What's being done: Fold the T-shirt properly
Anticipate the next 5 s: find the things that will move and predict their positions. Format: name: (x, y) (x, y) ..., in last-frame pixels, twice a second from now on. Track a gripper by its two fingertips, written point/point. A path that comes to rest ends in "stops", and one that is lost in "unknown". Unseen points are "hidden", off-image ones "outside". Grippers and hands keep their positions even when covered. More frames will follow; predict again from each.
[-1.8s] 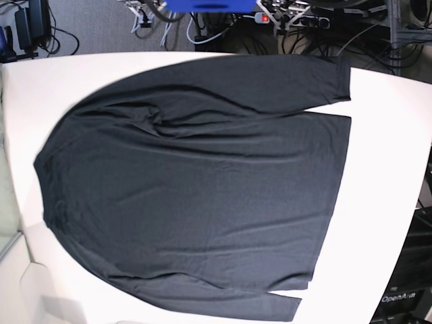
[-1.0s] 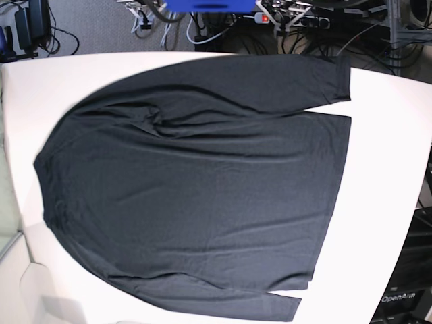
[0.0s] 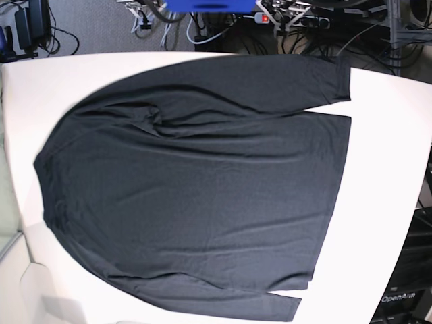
robot's left gripper: (275, 8)/(275, 8) (275, 10)/(275, 10) (280, 16)/(279, 16) (279, 17)/(278, 17) (282, 9)/(282, 9) outside outside outside outside outside outside
robot's right gripper: (157, 1)/(156, 1) (156, 0)/(155, 0) (155, 1)/(153, 1) (153, 3)/(152, 3) outside outside outside outside outside outside (114, 8)/(113, 8)

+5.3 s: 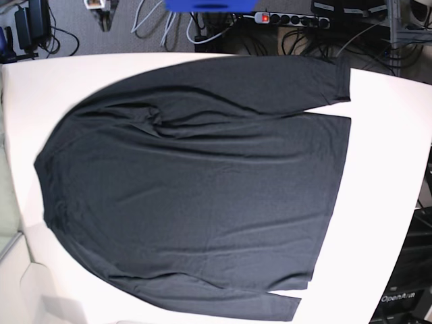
robot's left gripper: outside (323, 38)/(321, 37) (350, 42)/(348, 42) (362, 43)/(341, 43) (365, 58)/(346, 60) (362, 60)/(343, 63) (356, 58)/(338, 61) (355, 64)/(337, 67) (355, 63)/(337, 67) (351, 61)/(333, 65) (351, 62)/(333, 65)
robot's right gripper: (111, 31)/(109, 31) (110, 39)/(109, 39) (110, 46)/(109, 46) (110, 45)/(109, 45) (114, 45)/(104, 45) stops

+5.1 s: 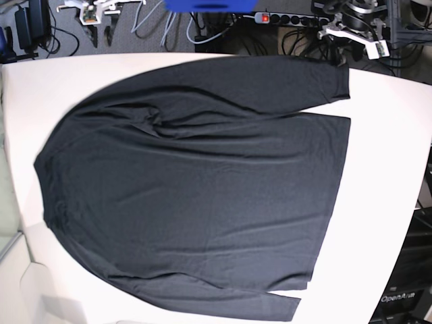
robot's left gripper: (351, 62)/(333, 65) (344, 62)/(327, 65) (346, 66)/(330, 70) (339, 67)/(337, 67) (339, 67)/(337, 68) (337, 80)/(335, 80) (348, 95)/(347, 95) (349, 103)/(348, 104) stops
robot's right gripper: (112, 46)/(101, 47) (112, 46)/(102, 47) (112, 46)/(102, 47) (112, 46)/(101, 47) (112, 46)/(101, 47) (112, 47)/(101, 48) (103, 74)/(92, 74) (107, 95)/(87, 96) (118, 91)/(99, 95) (113, 86)/(95, 94) (123, 92)/(107, 102)

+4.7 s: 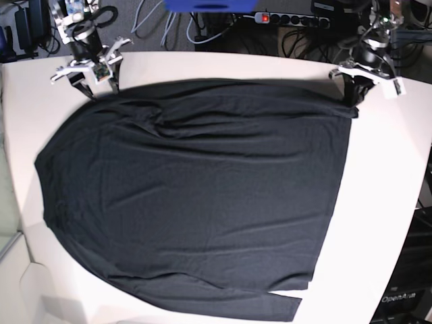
robot's left gripper: (350, 105)/(348, 105) (350, 105)/(348, 105) (350, 105)/(348, 105) (349, 105)/(348, 105) (349, 104)/(348, 104) (350, 114)/(348, 114) (347, 121)/(346, 121) stops
robot's right gripper: (118, 91)/(101, 100) (124, 89)/(107, 100) (123, 89)/(107, 101) (121, 90)/(113, 96) (113, 97)/(112, 98) (109, 99)/(108, 100) (109, 113)/(108, 114) (112, 86)/(109, 90) (114, 93)/(106, 100) (115, 94)/(108, 101) (117, 91)/(111, 98)

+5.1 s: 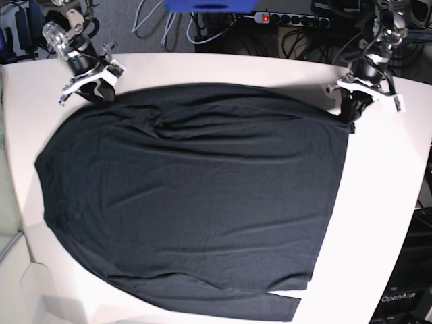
robot's left gripper: (346, 121)/(345, 121) (345, 116)/(344, 117) (345, 115)/(344, 115) (345, 121)/(344, 121) (346, 126)/(345, 126) (360, 145)/(359, 145) (366, 145)/(364, 145) (361, 138)/(360, 139) (360, 136)/(359, 137) stops
robot's right gripper: (117, 91)/(111, 98) (117, 89)/(112, 97) (115, 90)/(114, 91) (105, 93)/(105, 94) (107, 113)/(106, 114) (110, 129)/(110, 130) (113, 119)/(111, 122) (111, 119)/(109, 123) (114, 120)/(112, 124) (125, 115)/(116, 131) (126, 111)/(120, 124)

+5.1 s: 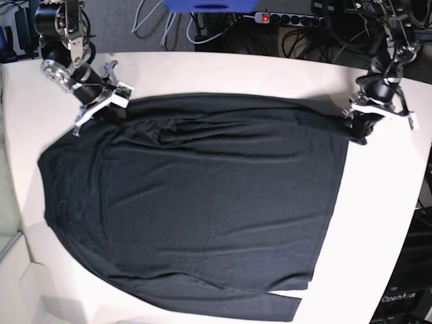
robot's left gripper: (358, 135)/(357, 136) (358, 136)/(357, 136) (359, 145)/(358, 145) (363, 162)/(362, 162) (365, 164)/(364, 165) (361, 133)/(360, 134) (359, 136)/(358, 136) (355, 159)/(354, 160) (352, 153)/(351, 153) (353, 155)/(346, 161) (360, 162)/(339, 179)
robot's right gripper: (125, 112)/(122, 119) (112, 123)/(112, 124) (116, 148)/(115, 149) (115, 157)/(115, 158) (115, 159)/(114, 160) (132, 166)/(131, 167) (133, 181)/(132, 182) (133, 173)/(133, 174) (134, 172)/(133, 173) (135, 164)/(134, 165) (135, 156)/(134, 157)

